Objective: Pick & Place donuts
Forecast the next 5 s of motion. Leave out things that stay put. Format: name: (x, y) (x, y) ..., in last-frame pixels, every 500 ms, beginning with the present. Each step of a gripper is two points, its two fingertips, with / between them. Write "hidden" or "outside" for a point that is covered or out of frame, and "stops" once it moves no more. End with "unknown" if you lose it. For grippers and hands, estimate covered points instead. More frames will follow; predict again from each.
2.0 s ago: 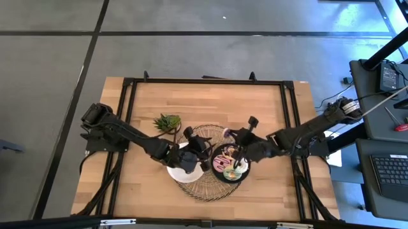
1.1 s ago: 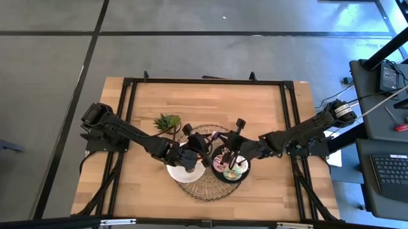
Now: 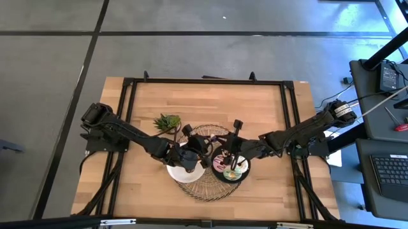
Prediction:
small purple donut: (213, 137) (213, 138) (210, 137) (202, 146) (193, 155) (192, 157) (192, 159) stops
robot's left gripper: (212, 135)/(213, 138) (213, 137)/(213, 137) (208, 138)/(208, 138) (189, 164)/(189, 164) (190, 162)/(190, 162) (190, 162)/(190, 162) (190, 162)/(191, 162) (190, 162)/(191, 163) (190, 161)/(191, 163) (188, 160)/(190, 163) (183, 151)/(185, 155)
robot's right gripper: (214, 138)/(214, 138) (214, 138)/(214, 138) (217, 139)/(220, 131) (226, 140)/(229, 130) stops

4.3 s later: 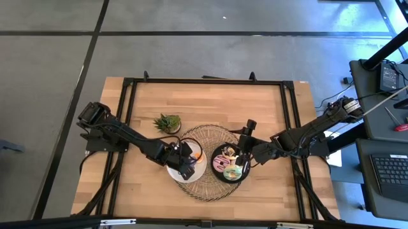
robot's left gripper: (189, 160)/(191, 164) (185, 156)/(187, 160) (180, 144)/(183, 149) (194, 158)/(194, 163) (186, 144)/(185, 148) (167, 133)/(165, 137) (158, 130)/(157, 135) (157, 130)/(155, 134) (160, 133)/(159, 137) stops
robot's right gripper: (226, 142)/(229, 132) (226, 142)/(229, 132) (239, 145)/(242, 135) (249, 144)/(252, 135) (255, 140)/(257, 131) (261, 134)/(262, 125) (265, 132)/(265, 123) (262, 134)/(263, 125) (261, 135)/(262, 126) (261, 135)/(262, 126) (262, 141)/(261, 131)

